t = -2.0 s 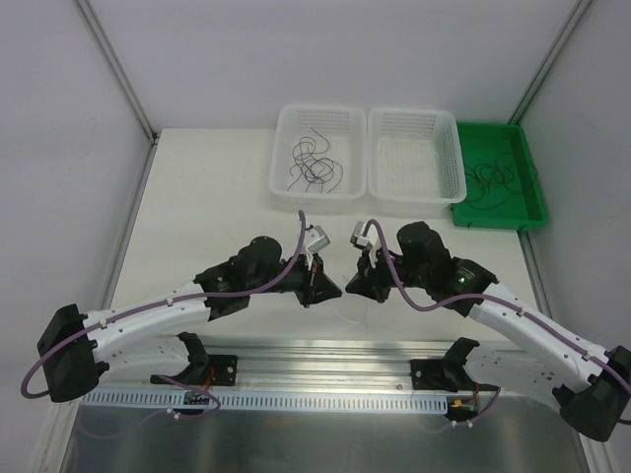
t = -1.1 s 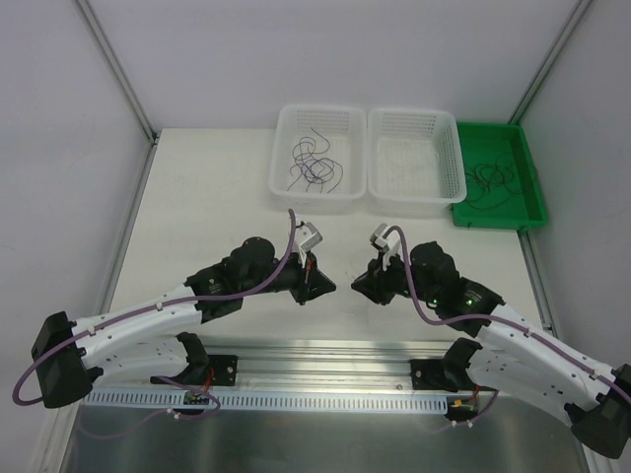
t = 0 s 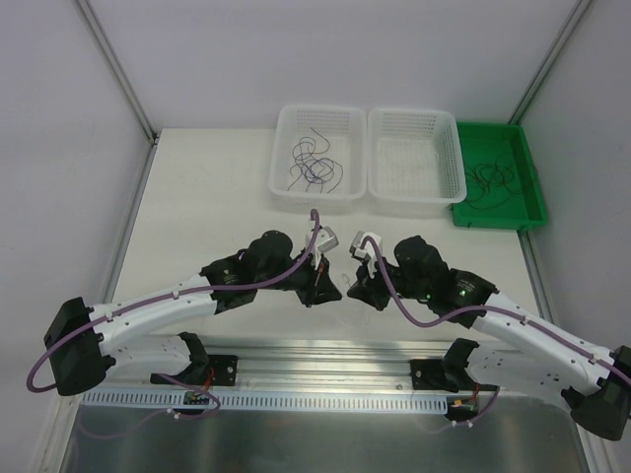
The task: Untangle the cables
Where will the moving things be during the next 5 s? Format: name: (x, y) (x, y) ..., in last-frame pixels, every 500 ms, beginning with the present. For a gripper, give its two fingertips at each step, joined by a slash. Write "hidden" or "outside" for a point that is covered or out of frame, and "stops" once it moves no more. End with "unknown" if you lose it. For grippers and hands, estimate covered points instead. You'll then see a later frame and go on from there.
thin white cable: (357, 298) (361, 293) (361, 286) (362, 282) (360, 282) (360, 285) (364, 292) (367, 299) (365, 301) (361, 300) (356, 296)
robot's left gripper: (342, 295)/(342, 296) (339, 294)/(339, 294) (337, 287)/(338, 287) (341, 284)/(341, 285) (341, 284)/(342, 285) (342, 288)/(342, 288) (339, 296)/(339, 297) (343, 304)/(343, 305) (343, 308)/(343, 309) (330, 289)/(336, 294) (327, 281)/(338, 294)
robot's right gripper: (348, 292)/(348, 292) (352, 287)/(355, 282) (354, 284)/(357, 280) (351, 279)/(353, 276) (355, 272)/(357, 270) (357, 273)/(357, 273) (353, 286)/(353, 286) (356, 286)/(356, 286) (352, 291)/(352, 291) (354, 287)/(354, 287) (349, 283)/(349, 283)

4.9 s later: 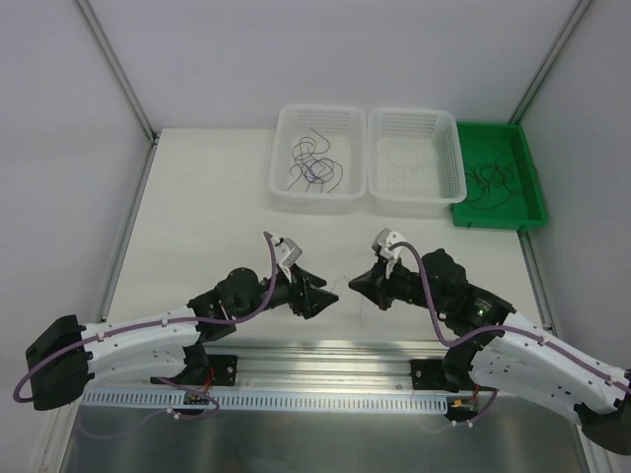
thin white cable: (356, 296) (354, 296) (354, 296) (352, 296) (356, 299) (356, 301) (355, 303) (356, 308) stops
robot's left gripper: (327, 281)/(338, 295) (334, 271)/(339, 280) (335, 273)/(339, 280) (337, 280)/(337, 280) (343, 288)/(343, 289) (345, 291)/(345, 291) (338, 288)/(338, 288) (343, 296)/(343, 297) (347, 290)/(347, 291) stops
robot's right gripper: (349, 283)/(349, 283) (346, 282)/(346, 282) (346, 282)/(346, 282) (347, 283)/(347, 283) (350, 283)/(350, 283) (346, 290)/(346, 290) (341, 294)/(341, 294) (341, 305)/(341, 305) (341, 315)/(346, 296) (362, 283)/(376, 265) (351, 281)/(360, 276)

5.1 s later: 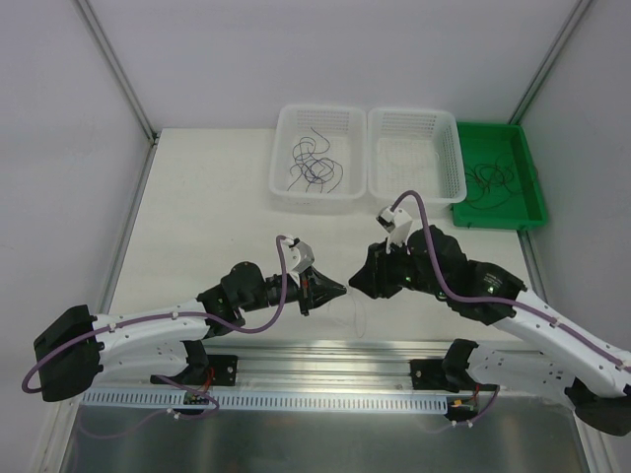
robot's left gripper: (346, 288)/(346, 289) (346, 286)/(346, 287) (346, 286)/(346, 287) (344, 286)/(346, 290) (335, 278)/(341, 303) (347, 292)/(347, 307) (350, 302)/(350, 303) (340, 288)/(341, 289) (342, 290)/(342, 291) stops
robot's right gripper: (350, 280)/(357, 277) (349, 284)/(354, 282) (349, 283)/(351, 282) (353, 282)/(353, 282) (353, 295)/(353, 295) (349, 302)/(349, 302) (350, 299)/(350, 299) (363, 275)/(363, 275) (349, 290)/(351, 285) stops

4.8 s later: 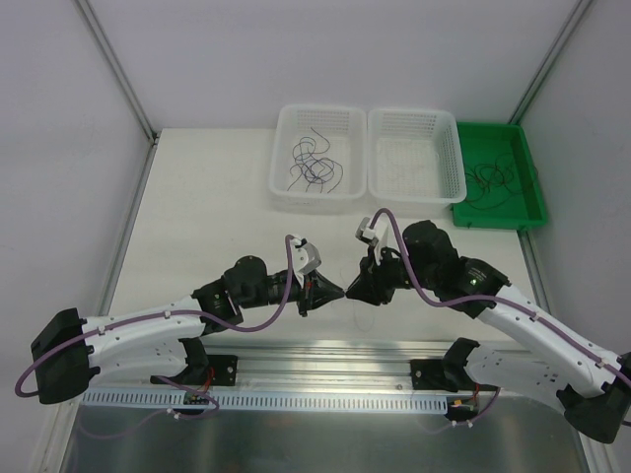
thin white cable: (360, 305) (360, 305) (359, 304) (361, 302) (366, 296) (371, 290) (370, 293) stops
robot's left gripper: (345, 291)/(345, 292) (345, 292)/(345, 293) (346, 294)/(346, 295) (348, 293)/(348, 294) (347, 287)/(347, 288) (343, 288)/(346, 293) (342, 266)/(348, 295) (350, 283)/(351, 295) (357, 293)/(356, 302) (359, 294)/(359, 297) (355, 291)/(355, 295)
robot's right gripper: (347, 293)/(349, 289) (348, 289)/(349, 288) (346, 294)/(347, 293) (350, 291)/(350, 291) (356, 281)/(356, 281) (369, 265)/(369, 265) (360, 285)/(360, 285) (359, 292)/(359, 292) stops

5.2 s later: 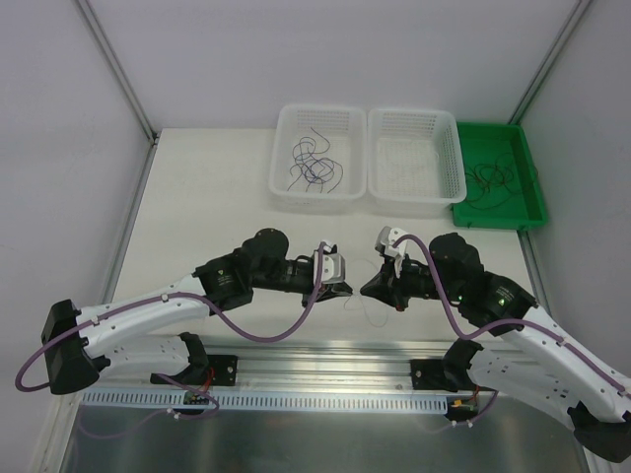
thin white cable: (370, 296) (370, 296) (369, 295) (366, 295) (367, 295) (369, 297) (357, 306) (351, 308) (358, 308) stops
robot's left gripper: (353, 291)/(353, 293) (354, 293)/(354, 296) (358, 293)/(358, 294) (355, 283)/(355, 284) (342, 297)/(343, 298) (345, 295)/(346, 296) (349, 298)/(349, 299) (351, 291)/(352, 292) (350, 294)/(350, 295) stops
robot's right gripper: (361, 290)/(361, 290) (361, 290)/(361, 290) (361, 290)/(361, 290) (365, 281)/(365, 281) (381, 263)/(381, 263) (354, 291)/(359, 284) (353, 300)/(353, 300) (360, 291)/(360, 291) (360, 290)/(367, 280) (358, 290)/(362, 284) (355, 295)/(358, 291)

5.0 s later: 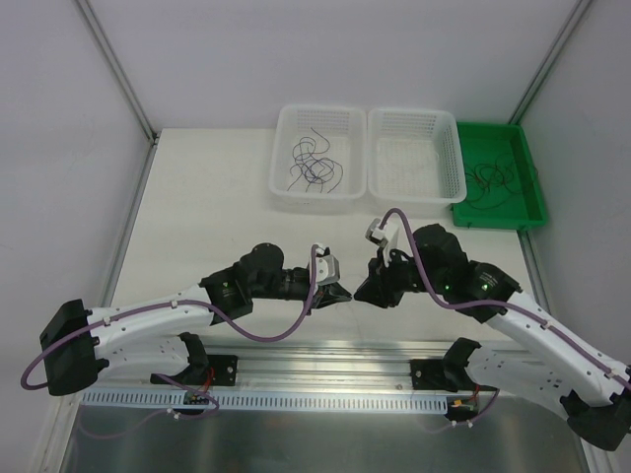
thin white cable: (358, 309) (356, 309) (355, 309) (355, 309) (361, 307) (364, 306) (362, 304) (361, 296) (359, 289) stops
robot's right gripper: (355, 295)/(357, 291) (357, 295)/(361, 289) (358, 293)/(360, 289) (359, 292)/(359, 292) (376, 274)/(376, 274) (361, 284)/(363, 282) (356, 288)/(359, 286) (355, 282)/(359, 280) (355, 283)/(357, 281) (354, 285)/(354, 285) (362, 276)/(362, 276)

